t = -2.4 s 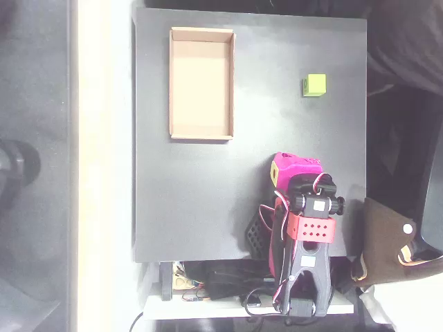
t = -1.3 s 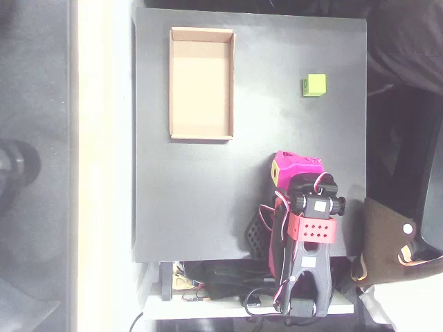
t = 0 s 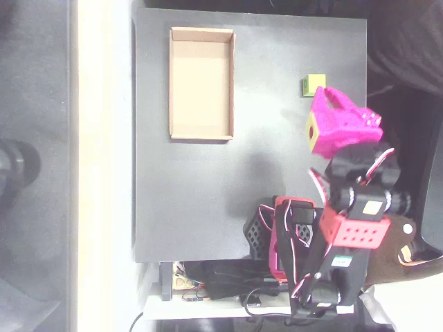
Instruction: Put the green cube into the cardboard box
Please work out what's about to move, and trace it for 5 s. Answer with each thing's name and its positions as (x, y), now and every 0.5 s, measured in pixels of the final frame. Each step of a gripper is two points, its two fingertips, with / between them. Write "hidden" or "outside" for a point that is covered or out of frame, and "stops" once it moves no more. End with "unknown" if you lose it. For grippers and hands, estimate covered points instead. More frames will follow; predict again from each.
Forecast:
gripper: (324, 86)/(324, 86) (337, 40)/(337, 40) (367, 44)/(367, 44) (359, 50)/(368, 54) (342, 59)/(371, 70) (314, 63)/(342, 69) (306, 72)/(333, 78) (298, 88)/(324, 94) (296, 90)/(322, 95) (298, 85)/(324, 90) (298, 85)/(318, 89)

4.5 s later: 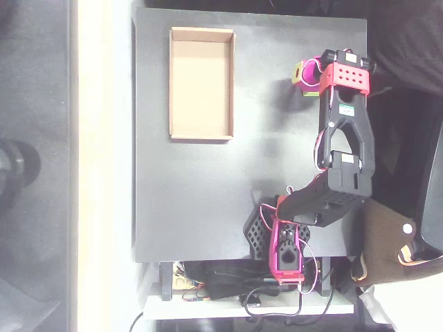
green cube: (314, 85) (310, 84) (309, 82) hidden hidden hidden (301, 30) (227, 48) (211, 62) hidden hidden
gripper: (298, 85)/(324, 90) (298, 85)/(318, 89) (299, 85)/(311, 87) (315, 62)/(328, 65) (341, 35)/(356, 39) (351, 28)/(369, 32) (282, 26)/(300, 25) (209, 51)/(225, 44) (202, 72)/(215, 65) (203, 87)/(215, 81) (198, 78)/(210, 72)

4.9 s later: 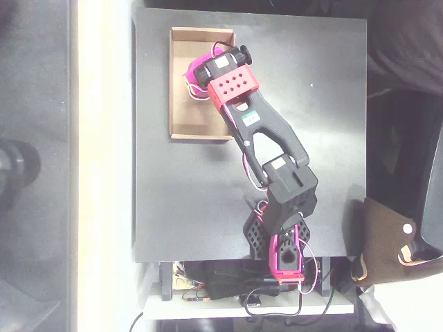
gripper: (198, 78)/(210, 72) (198, 79)/(211, 73) (198, 79)/(218, 69) (196, 62)/(218, 51) (214, 24)/(242, 13) outside (340, 2)/(375, 5) (318, 73)/(348, 75) (300, 110)/(303, 110) (287, 130)/(289, 130) (280, 143)/(281, 143)

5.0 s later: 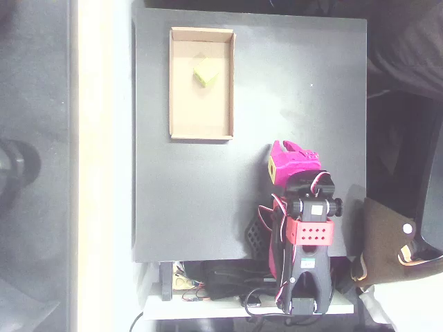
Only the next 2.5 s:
gripper: (280, 143)/(281, 143) (278, 150)/(279, 151) (276, 159)/(277, 159) stops

